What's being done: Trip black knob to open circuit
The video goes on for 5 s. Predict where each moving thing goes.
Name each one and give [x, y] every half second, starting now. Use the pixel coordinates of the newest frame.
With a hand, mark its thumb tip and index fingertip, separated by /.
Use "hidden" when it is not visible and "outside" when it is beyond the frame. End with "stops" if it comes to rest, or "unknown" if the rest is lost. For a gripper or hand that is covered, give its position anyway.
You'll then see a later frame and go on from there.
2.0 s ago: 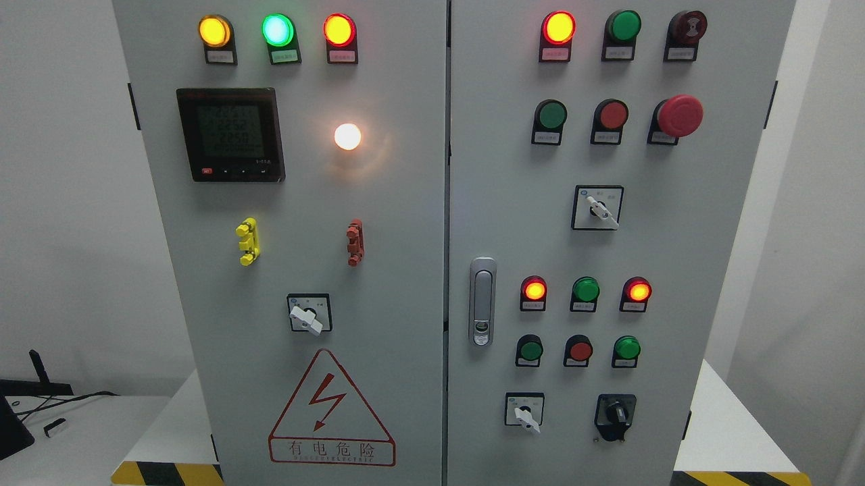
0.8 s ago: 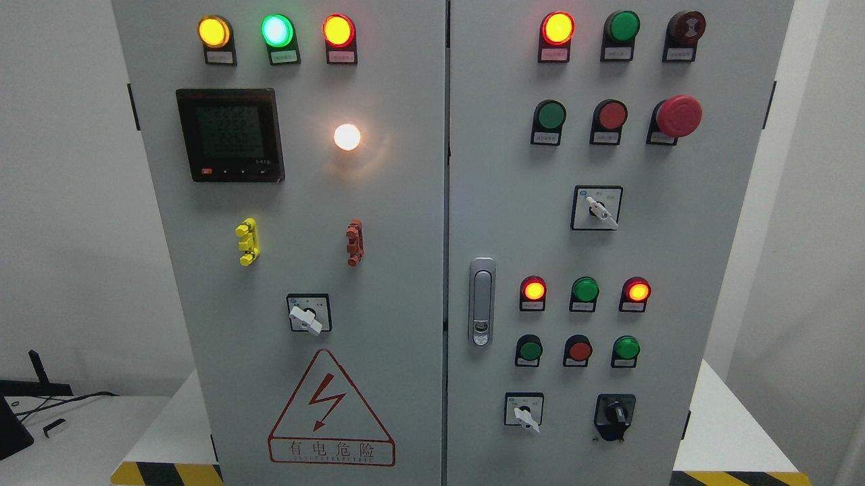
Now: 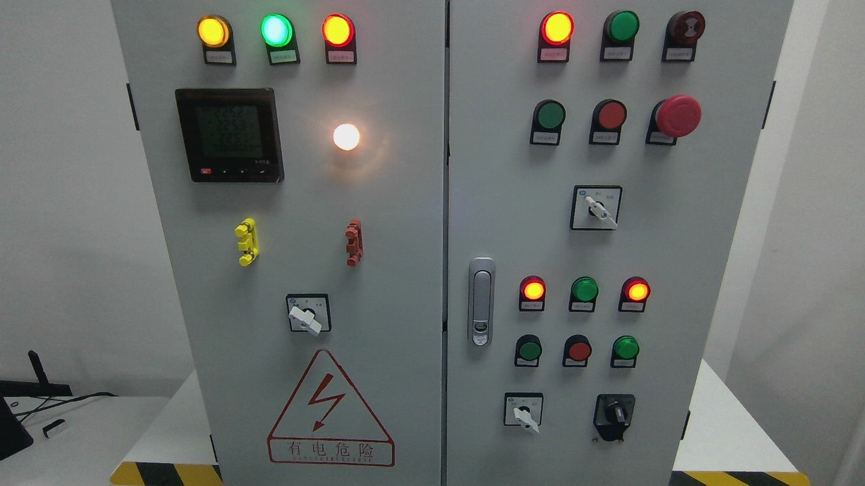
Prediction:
right robot hand: outside outside outside [752, 467]/[758, 458] [708, 459]/[716, 446] [664, 442]/[670, 431] [633, 437]/[639, 428] [619, 440]/[623, 432] [616, 439]/[623, 435] [622, 436]/[628, 431] [624, 435]/[628, 428]

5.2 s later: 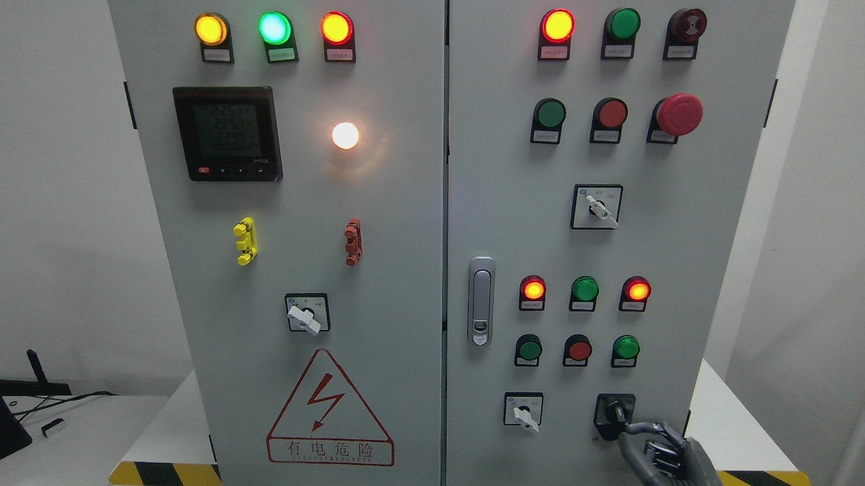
right robot hand: [622, 436]/[626, 428] [619, 433]/[623, 425] [615, 435]/[620, 427] [610, 439]/[615, 429] [600, 440]/[603, 433] [601, 439]/[605, 432] [603, 438]/[607, 432] [604, 437]/[610, 431] [605, 440]/[611, 432] [607, 443]/[612, 435] [612, 443]/[616, 436]

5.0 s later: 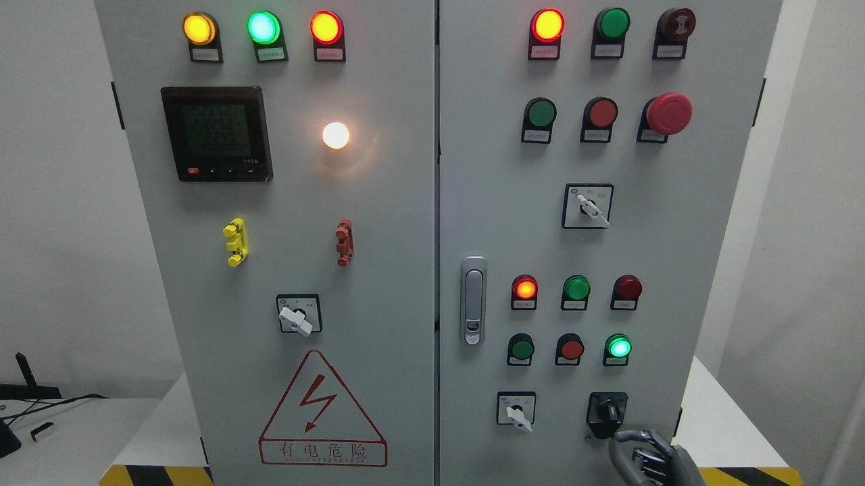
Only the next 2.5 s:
right robot hand: [612, 443]/[616, 436] [622, 444]/[625, 437] [631, 445]/[634, 437] [645, 462]/[647, 454] [657, 483]/[658, 475] outside

